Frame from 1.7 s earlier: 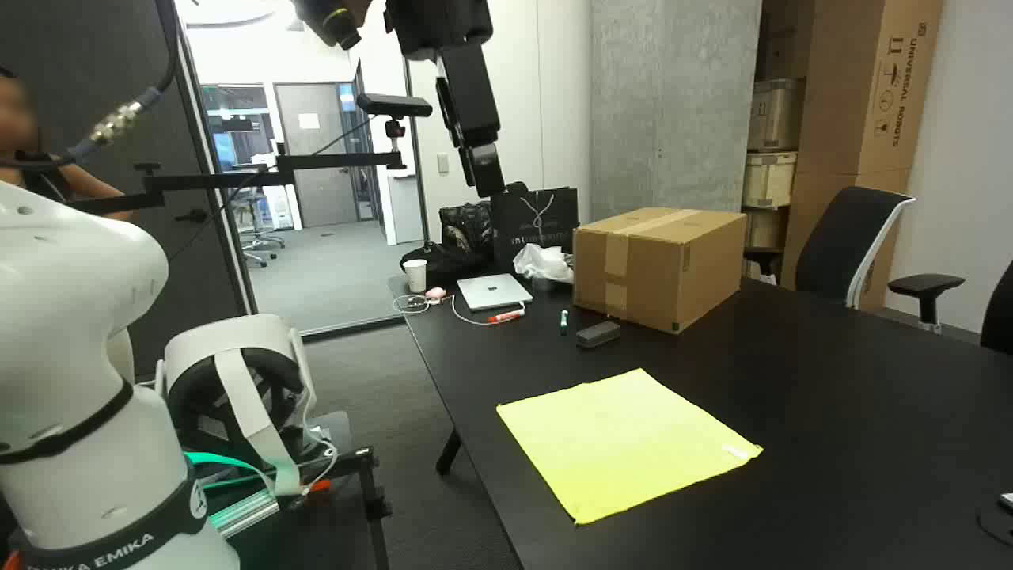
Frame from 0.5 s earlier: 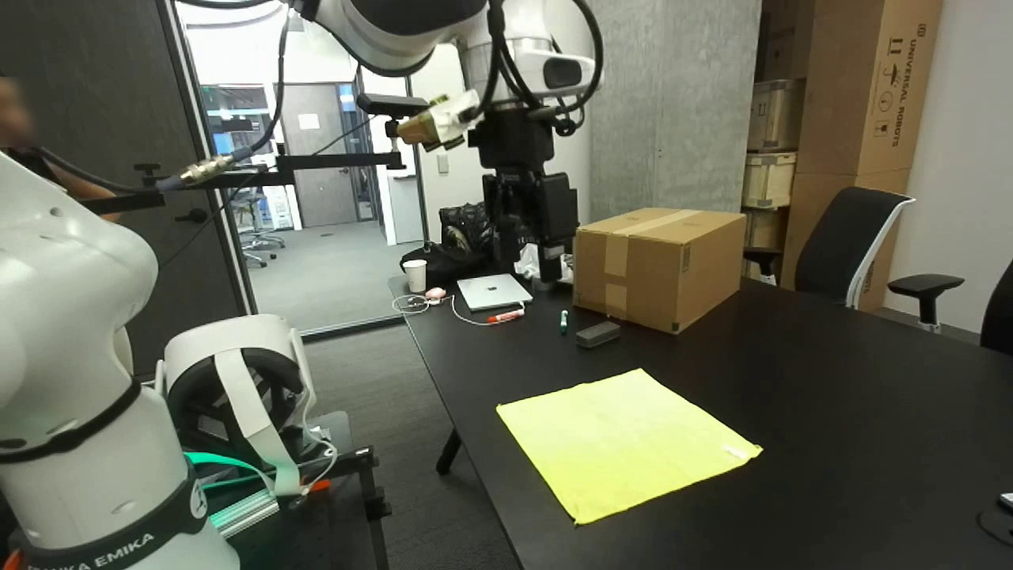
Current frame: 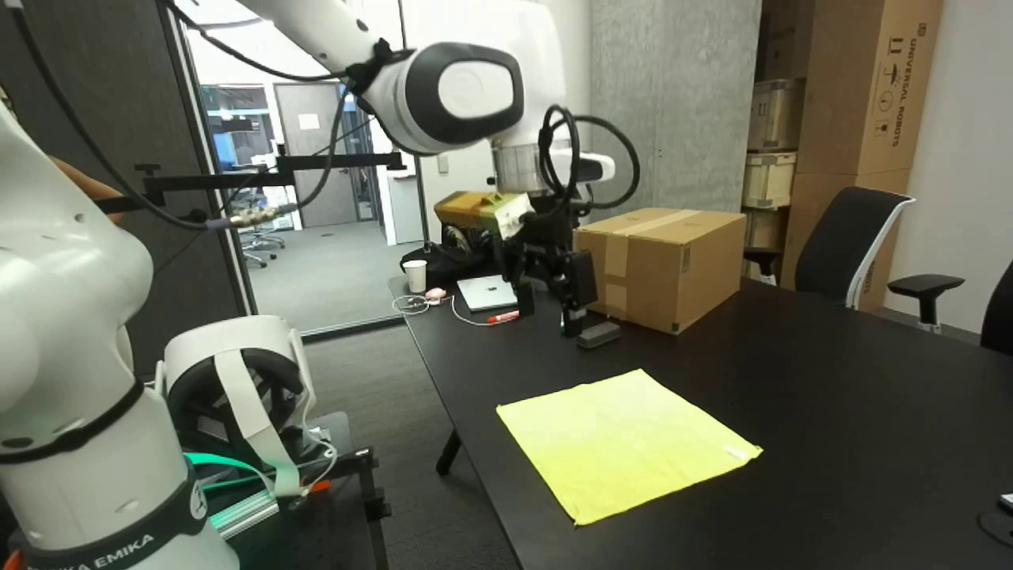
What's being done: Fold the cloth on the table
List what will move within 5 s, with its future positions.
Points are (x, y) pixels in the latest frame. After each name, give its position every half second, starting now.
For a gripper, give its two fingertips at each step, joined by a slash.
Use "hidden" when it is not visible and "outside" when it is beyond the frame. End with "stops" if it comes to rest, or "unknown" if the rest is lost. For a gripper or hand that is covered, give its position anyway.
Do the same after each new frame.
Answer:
gripper: (575, 336)/(530, 318) (578, 395)/(543, 368) (570, 441)/(546, 407) (570, 471)/(552, 432) (568, 471)/(534, 438) (573, 477)/(524, 454) (583, 487)/(527, 478) (583, 471)/(531, 477) (578, 478)/(536, 499) (585, 478)/(554, 510) (585, 485)/(567, 507)

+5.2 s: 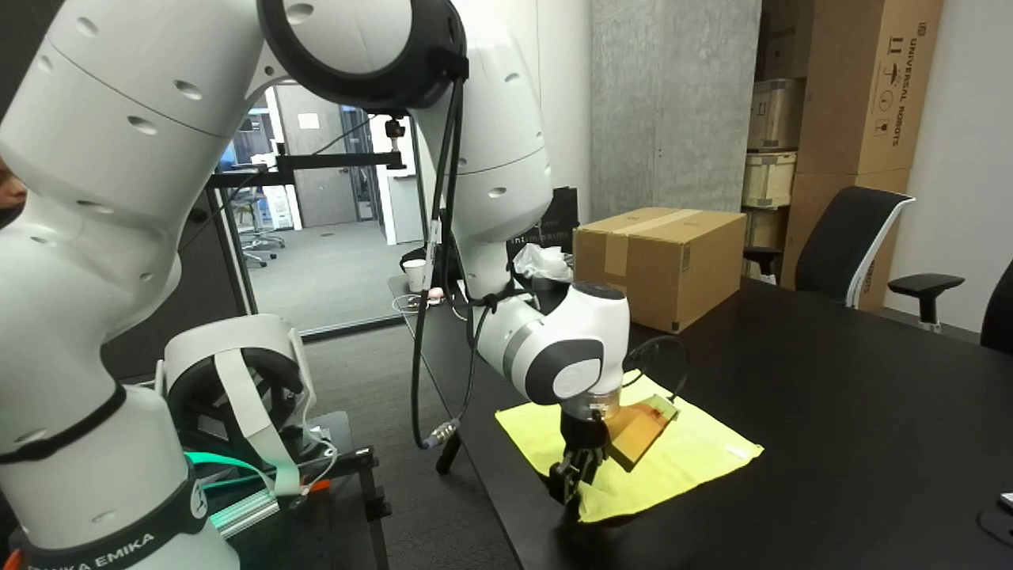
yellow cloth: (625, 445) (629, 449) (633, 454) (638, 453) (642, 449) (655, 442) (668, 438) (676, 437) stops
gripper: (585, 489)/(573, 503) (583, 498)/(580, 501) (593, 496)/(589, 498) (612, 469)/(607, 470) (626, 434)/(620, 434) (655, 420)/(649, 419) (700, 403)/(695, 402) (697, 409)/(691, 407) (693, 362)/(688, 361) (718, 408)/(713, 407) (739, 466)/(734, 465)

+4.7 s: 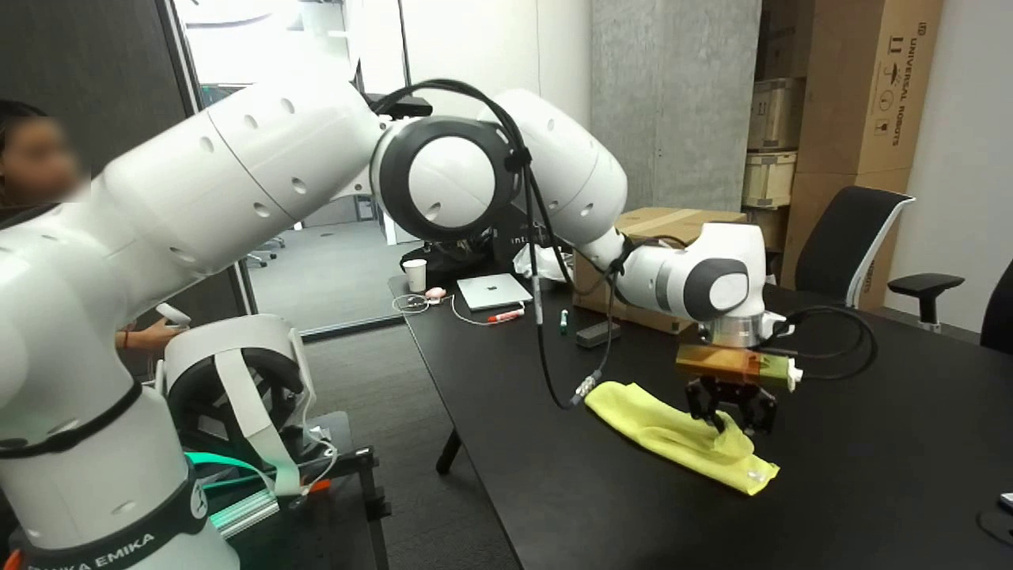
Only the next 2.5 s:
gripper: (734, 447)/(728, 445) (745, 458)/(733, 454) (794, 425)/(746, 411) (806, 430)/(744, 402) (736, 405)/(692, 370) (652, 354)/(619, 320)

